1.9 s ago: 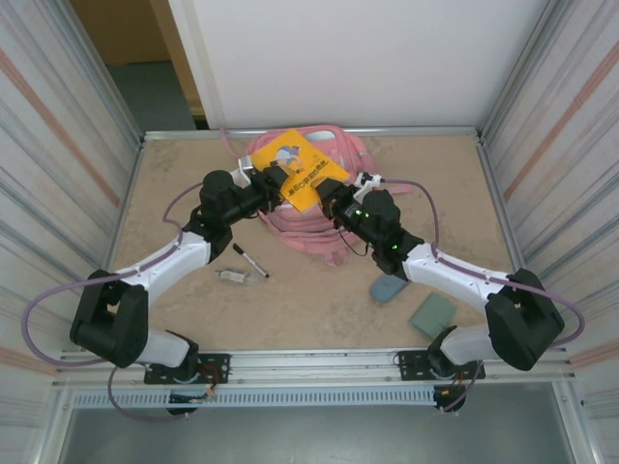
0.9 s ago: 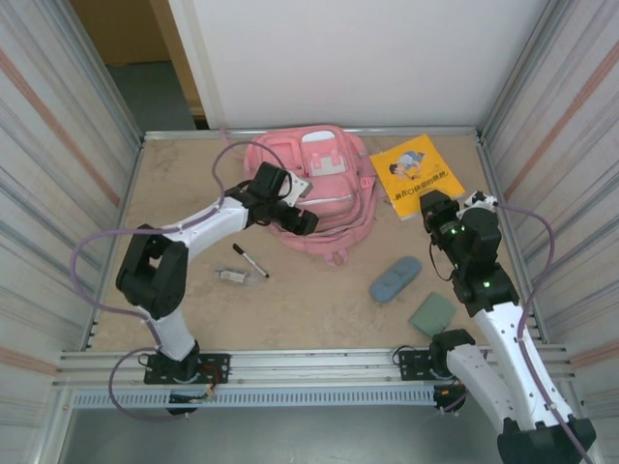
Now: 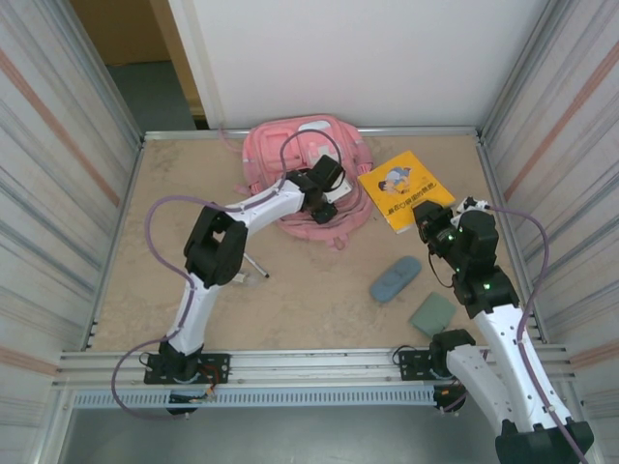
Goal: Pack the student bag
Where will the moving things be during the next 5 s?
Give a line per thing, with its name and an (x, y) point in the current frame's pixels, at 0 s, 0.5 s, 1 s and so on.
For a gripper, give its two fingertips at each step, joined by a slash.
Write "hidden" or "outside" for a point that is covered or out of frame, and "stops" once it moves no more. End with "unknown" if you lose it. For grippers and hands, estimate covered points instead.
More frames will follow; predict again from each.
yellow book: (406, 190) (397, 213) (367, 213) (344, 192) (327, 181) hidden hidden hidden hidden hidden hidden
pink backpack: (309, 177) (307, 175) (310, 181) (315, 188) (320, 191) (321, 191) (319, 192) (319, 194) (318, 196) (312, 194) (311, 192)
robot's left gripper: (321, 201)/(329, 212) (324, 185)/(324, 185) (320, 150)/(320, 150) (324, 150)/(324, 150) (332, 148)/(333, 148) (330, 147)/(331, 147) (328, 152)/(328, 152) (326, 161)/(326, 161) (330, 177)/(330, 177) (314, 183)/(329, 191) (243, 205)/(268, 201)
robot's right gripper: (415, 205)/(416, 208) (407, 224)/(408, 227) (376, 235)/(377, 238) (365, 196)/(366, 199) (341, 186)/(342, 189) (325, 191)/(325, 193) (320, 187)/(323, 201) (344, 206)/(349, 223) (360, 217)/(375, 233) (361, 221)/(381, 228) (329, 230)/(349, 228)

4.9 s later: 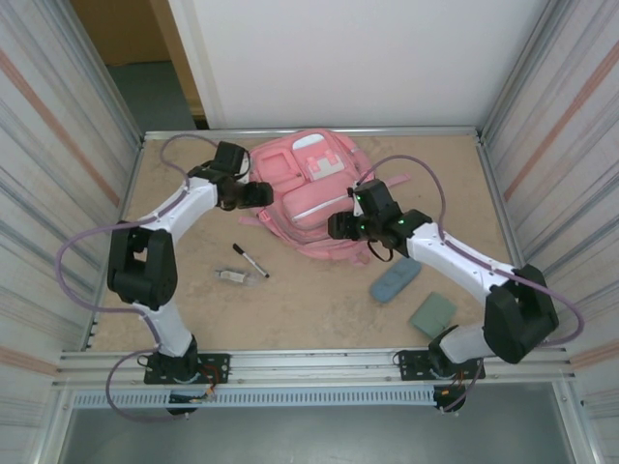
pink backpack: (311, 192) (311, 192) (303, 193) (292, 194) (289, 194) (303, 191) (307, 193) stops
robot's left gripper: (248, 200)/(271, 197) (256, 206)/(276, 198) (265, 208)/(268, 206) (268, 223)/(270, 221) (268, 226)/(269, 225) (282, 223)/(283, 222) (287, 223)/(289, 222) (288, 223)/(289, 222) (285, 223)/(286, 221) (280, 227)/(281, 225) (282, 232)/(283, 230)
robot's right gripper: (332, 227)/(351, 226) (323, 234)/(343, 232) (325, 237)/(340, 236) (335, 205)/(347, 205) (310, 244)/(322, 233) (284, 274)/(291, 261) (288, 252)/(299, 240) (292, 241)/(299, 235) (292, 234)/(294, 233) (295, 243)/(295, 242) (292, 250)/(295, 246)

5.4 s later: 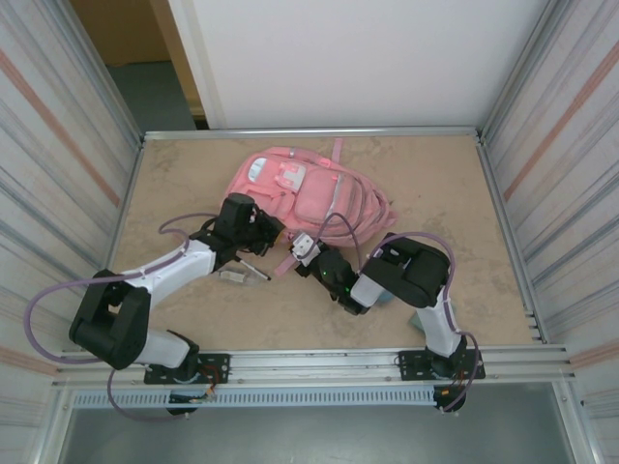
robot's left gripper: (286, 229)/(287, 228) (276, 229)/(277, 227) (273, 229)/(273, 228) (272, 230)/(273, 229) (278, 233)/(279, 231) (278, 232)/(279, 231) (276, 231)/(277, 230) (269, 229)/(269, 228) (268, 221)/(269, 220) (271, 223)/(272, 222) (258, 224)/(264, 216)
robot's right gripper: (292, 241)/(293, 240) (290, 243)/(290, 242) (288, 246)/(288, 246) (289, 248)/(290, 247) (290, 249)/(291, 248) (287, 253)/(292, 247) (291, 249)/(291, 249) (303, 252)/(303, 252) (318, 254)/(318, 254) (325, 257)/(325, 257) (324, 270)/(324, 270)

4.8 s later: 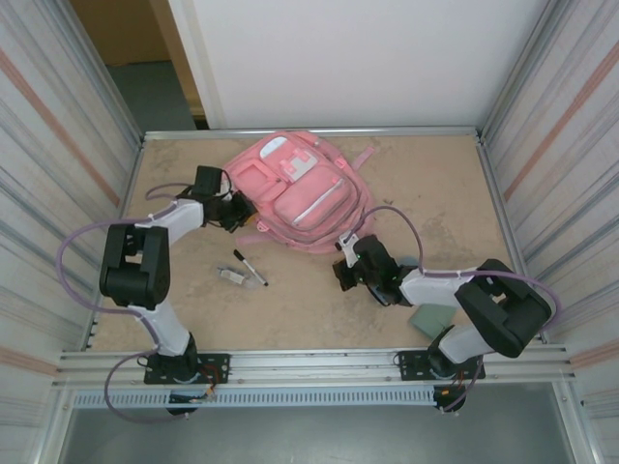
robot's left gripper: (258, 213)/(259, 212) (251, 227)/(262, 216) (279, 229)/(299, 232) (285, 218)/(305, 231) (298, 198)/(309, 228) (310, 220)/(311, 226) (314, 225)/(315, 226) (315, 214)/(316, 215) (320, 211)/(321, 211) stops
robot's right gripper: (335, 267)/(335, 267) (324, 260)/(332, 255) (321, 233)/(334, 240) (320, 235)/(321, 235) (313, 213)/(314, 214) (319, 221)/(320, 221) (318, 273)/(328, 264) (300, 274)/(309, 262) (302, 256)/(312, 247) (306, 249)/(317, 241) (308, 237)/(312, 234)

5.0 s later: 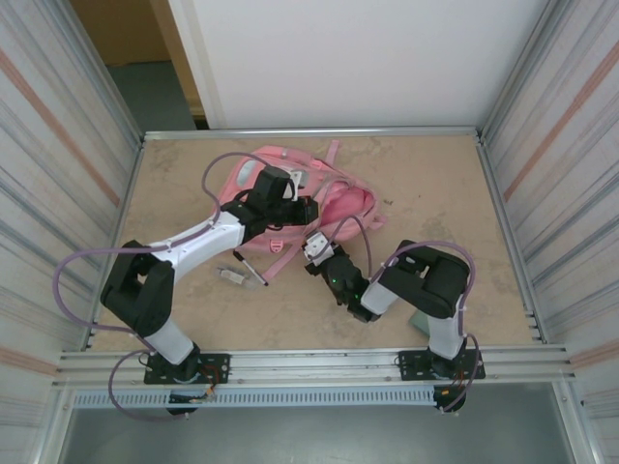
pink backpack: (299, 199) (297, 199) (298, 197) (297, 193) (296, 189) (301, 184) (312, 180) (316, 183) (314, 185) (312, 188) (307, 185)
robot's left gripper: (320, 210)/(321, 210) (318, 211)/(320, 211) (303, 221)/(318, 237) (302, 225)/(309, 247) (303, 222)/(304, 226) (297, 217)/(297, 223) (262, 173)/(282, 200) (268, 231)/(293, 228) (284, 242)/(303, 228) (291, 234)/(292, 234) (276, 219)/(276, 219)
robot's right gripper: (307, 237)/(312, 234) (313, 240)/(314, 239) (324, 240)/(324, 239) (330, 245)/(330, 245) (345, 239)/(345, 239) (351, 239)/(351, 239) (328, 246)/(328, 246) (313, 253)/(313, 253) (302, 260)/(302, 260) (309, 258)/(309, 258) (329, 252)/(329, 252)

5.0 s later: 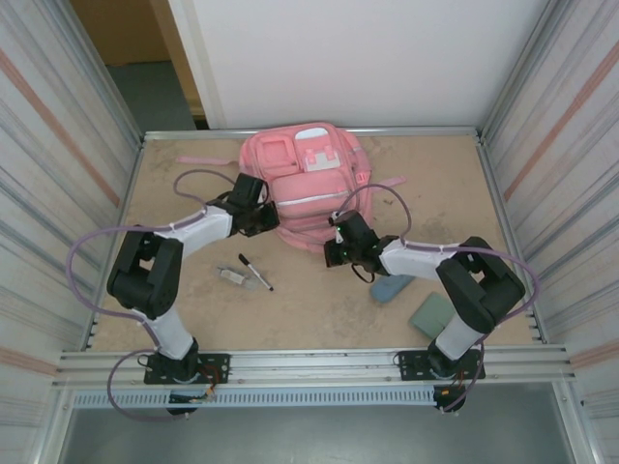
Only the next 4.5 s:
pink backpack: (307, 185) (310, 182) (309, 187) (307, 196) (307, 196) (310, 194) (320, 189) (331, 186) (330, 190) (326, 193)
robot's left gripper: (276, 219)/(276, 219) (267, 208)/(268, 208) (246, 204)/(262, 198) (257, 237)/(275, 229) (252, 251)/(271, 239) (268, 241)/(268, 241) (261, 219)/(261, 219) (241, 198)/(255, 195) (274, 245)/(305, 236) (277, 237)/(285, 235)
robot's right gripper: (329, 252)/(329, 252) (337, 242)/(337, 242) (313, 254)/(313, 254) (293, 259)/(293, 259) (291, 257)/(291, 257) (301, 256)/(301, 256) (351, 241)/(351, 241) (345, 241)/(345, 241) (323, 253)/(323, 253) (324, 258)/(324, 258)

